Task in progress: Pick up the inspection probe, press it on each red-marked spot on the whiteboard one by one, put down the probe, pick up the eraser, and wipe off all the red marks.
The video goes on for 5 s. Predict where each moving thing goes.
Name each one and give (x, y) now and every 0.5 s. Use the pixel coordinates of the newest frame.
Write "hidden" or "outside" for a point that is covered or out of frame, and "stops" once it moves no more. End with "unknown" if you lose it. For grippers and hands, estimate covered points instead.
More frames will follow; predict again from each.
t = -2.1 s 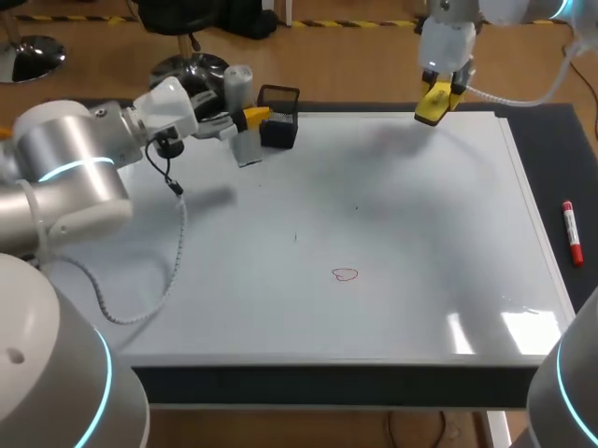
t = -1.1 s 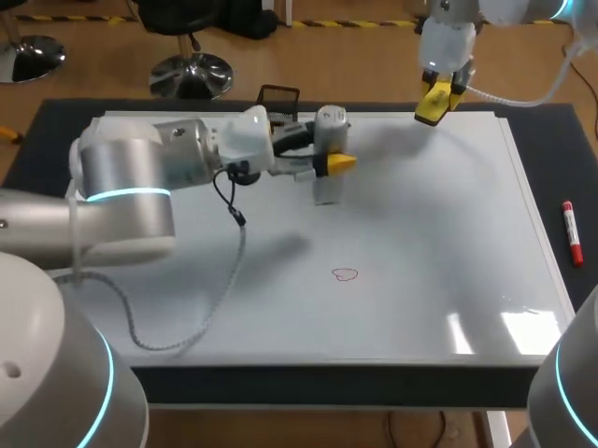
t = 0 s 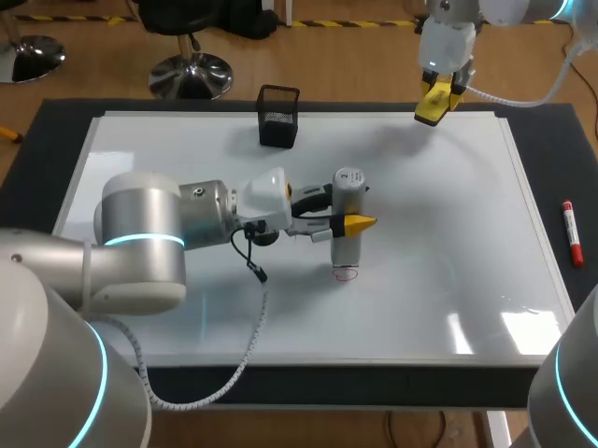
grey inspection probe: (348, 217) (347, 226) (347, 233) (349, 234) (349, 234) (337, 212) (298, 179) (256, 153) (225, 141) (210, 135) (206, 135)
robot's left gripper: (364, 202) (363, 211) (363, 219) (365, 222) (365, 222) (357, 201) (311, 158) (263, 133) (229, 122) (213, 113) (212, 115)

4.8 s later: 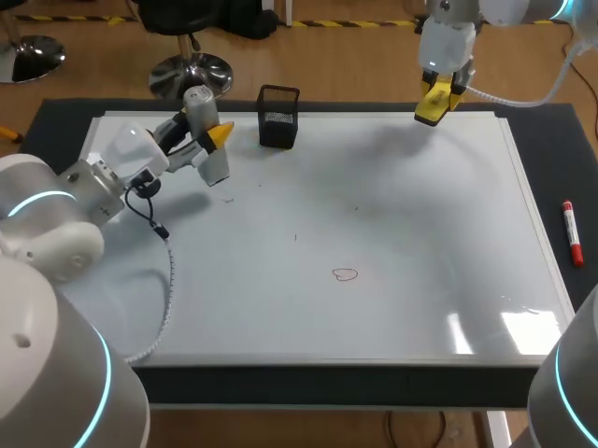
yellow whiteboard eraser: (435, 102) (432, 104) (415, 114) (383, 151) (355, 203) (346, 232) (336, 261) (335, 266) (334, 271) (333, 275) (349, 278)
robot's right gripper: (441, 99) (441, 99) (418, 112) (384, 149) (357, 198) (343, 234) (338, 254) (338, 253) (338, 263) (333, 270) (346, 272)

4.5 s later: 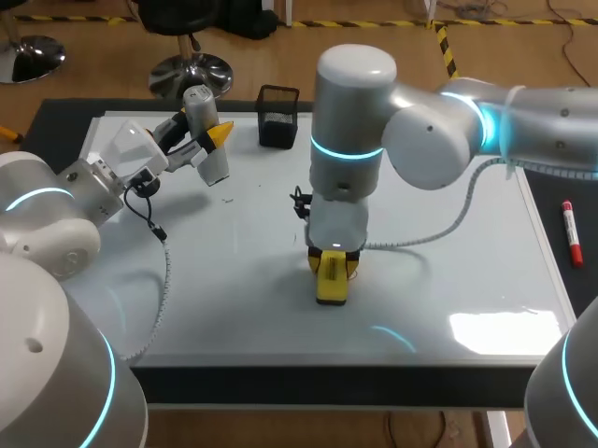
yellow whiteboard eraser: (333, 275) (349, 278) (366, 281) (368, 277) (373, 254) (388, 227) (408, 198) (421, 176) (404, 152) (375, 139) (362, 140)
robot's right gripper: (333, 270) (346, 272) (372, 276) (371, 274) (373, 243) (387, 225) (409, 196) (422, 174) (405, 147) (375, 136) (360, 135)

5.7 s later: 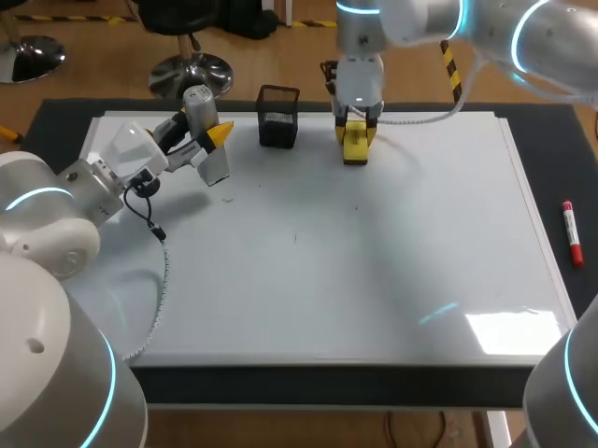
grey inspection probe: (206, 135) (206, 135) (206, 135) (206, 135) (206, 135) (206, 135) (206, 135) (210, 112) (225, 74) (246, 49) (266, 43)
robot's left gripper: (212, 114) (212, 114) (212, 114) (212, 114) (212, 114) (212, 114) (212, 114) (216, 100) (233, 50) (256, 28) (279, 25)
robot's right gripper: (357, 139) (358, 140) (375, 115) (414, 95) (450, 98) (473, 105) (476, 110) stops

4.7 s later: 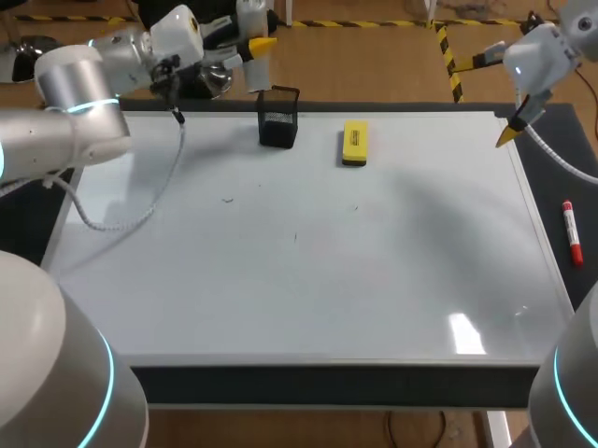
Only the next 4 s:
grey inspection probe: (255, 42) (274, 43) (277, 63) (278, 73) (280, 85) (281, 92) (281, 96) stops
robot's left gripper: (266, 25) (286, 29) (290, 47) (292, 57) (293, 69) (294, 77) (295, 80) (294, 72) (276, 62)

